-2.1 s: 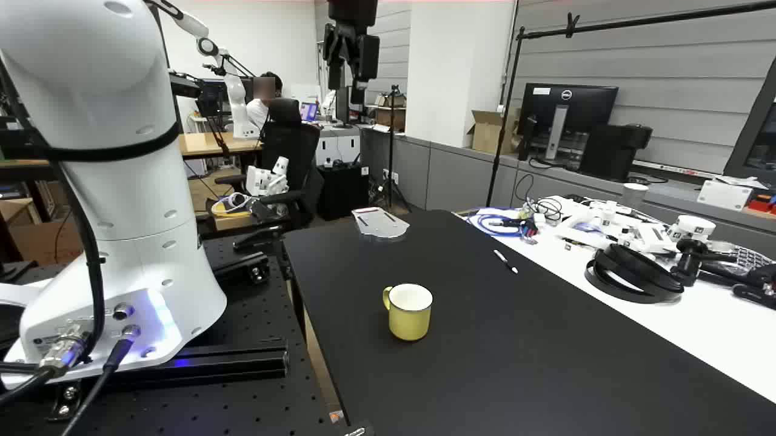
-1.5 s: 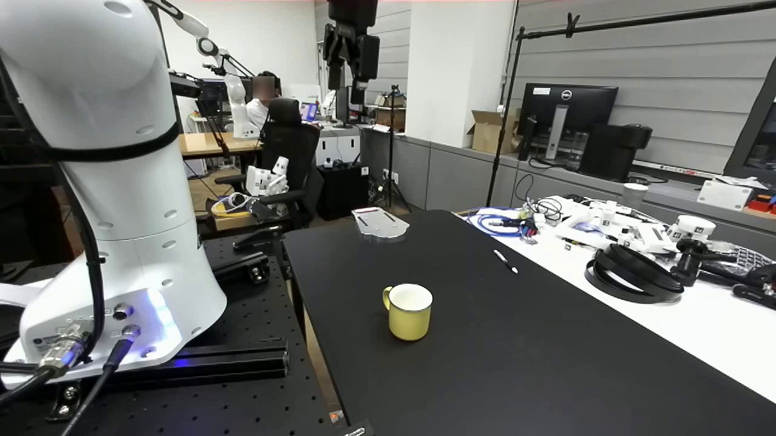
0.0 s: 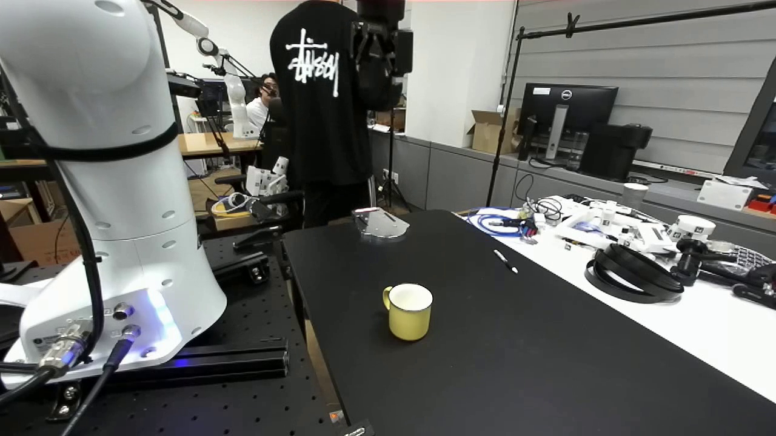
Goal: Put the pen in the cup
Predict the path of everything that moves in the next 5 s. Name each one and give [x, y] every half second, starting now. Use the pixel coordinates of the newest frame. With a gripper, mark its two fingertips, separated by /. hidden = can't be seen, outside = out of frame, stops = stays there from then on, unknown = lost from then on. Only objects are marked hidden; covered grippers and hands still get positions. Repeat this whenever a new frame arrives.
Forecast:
gripper: [392, 98]/[366, 87] [471, 102]/[432, 95] [530, 112]/[484, 110] [567, 104]/[520, 107] [567, 104]/[521, 106] [573, 104]/[531, 109] [579, 121]/[545, 129] [571, 139]/[540, 144] [572, 137]/[541, 143] [572, 146]/[542, 153] [568, 166]/[543, 176]

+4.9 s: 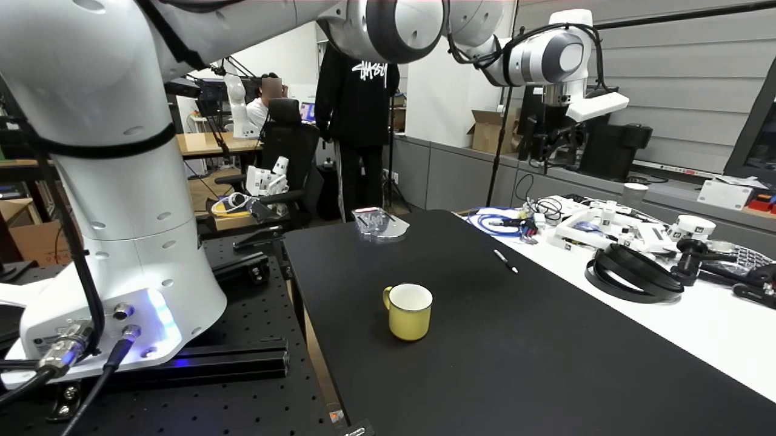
gripper: [570, 163]/[544, 173] [551, 178]/[527, 186] [542, 179]/[519, 187] [542, 179]/[520, 187] [542, 187]/[519, 197] [532, 218]/[510, 229] [525, 235]/[502, 245] [517, 249]/[494, 257] [515, 251]/[493, 259] stops

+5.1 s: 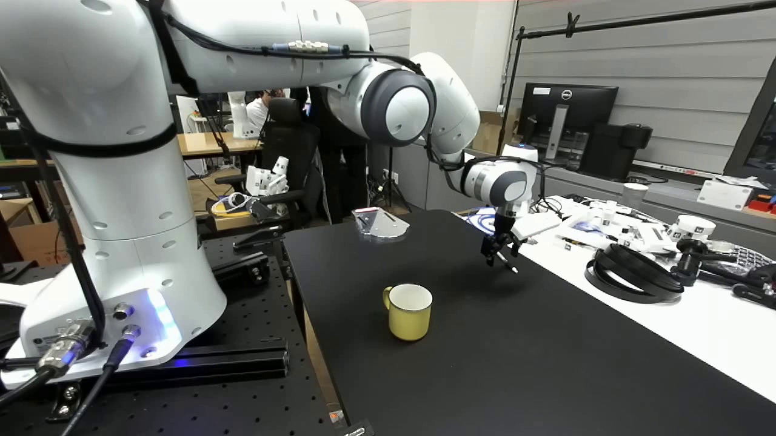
gripper: [513, 255]/[491, 264] [512, 258]/[491, 268] [510, 261]/[489, 272] [509, 262]/[487, 273] [498, 267]/[476, 274] [494, 266]/[473, 271] [507, 251]/[485, 258] [523, 252]/[498, 260] [525, 260]/[496, 263] [523, 263]/[492, 263] [517, 267]/[493, 266]

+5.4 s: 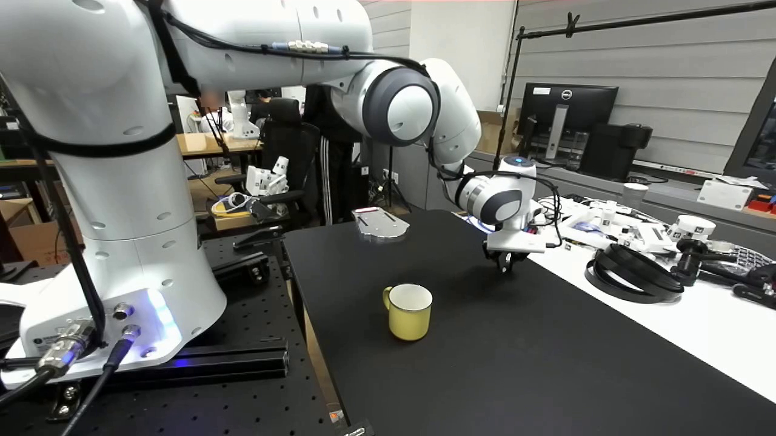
black and white pen: [508, 259] [504, 261] [493, 264] [487, 266] [498, 260] [501, 254] [489, 247] [470, 246] [452, 246] [440, 242] [430, 237]
gripper: [510, 267]/[499, 266] [508, 267]/[504, 267] [498, 268]/[494, 268] [494, 271]/[490, 270] [508, 264]/[504, 263] [513, 260]/[509, 258] [503, 250]/[499, 249] [480, 250]/[477, 250] [464, 251]/[460, 251] [451, 245]/[448, 244] [442, 241]/[438, 240]

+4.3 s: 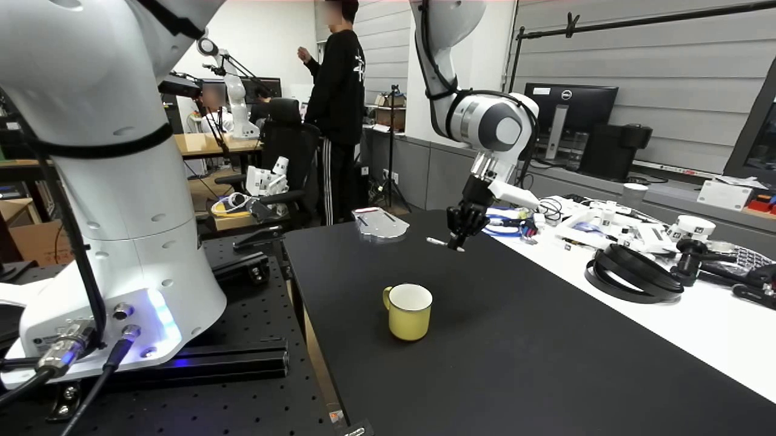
black and white pen: [445, 245] [435, 240] [428, 237] [426, 238] [426, 239] [426, 239] [426, 239] [433, 247] [442, 257] [446, 266] [446, 271]
gripper: [457, 248]/[454, 248] [446, 242]/[442, 242] [440, 240]/[435, 239] [437, 242]/[433, 241] [437, 242]/[433, 241] [437, 242]/[433, 241] [437, 242]/[433, 241] [444, 246]/[440, 245] [458, 257]/[454, 256] [460, 266]/[456, 265] [461, 270]/[456, 269]

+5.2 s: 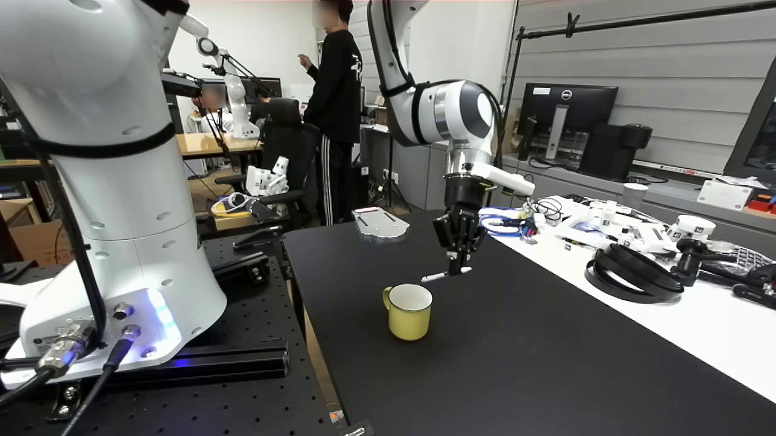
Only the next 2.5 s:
black and white pen: [446, 274] [441, 284] [433, 293] [425, 297] [420, 297] [420, 306]
gripper: [461, 272]/[457, 271] [457, 279]/[453, 279] [449, 290]/[445, 289] [440, 293]/[436, 293] [433, 294]/[430, 294] [434, 297]/[425, 296]

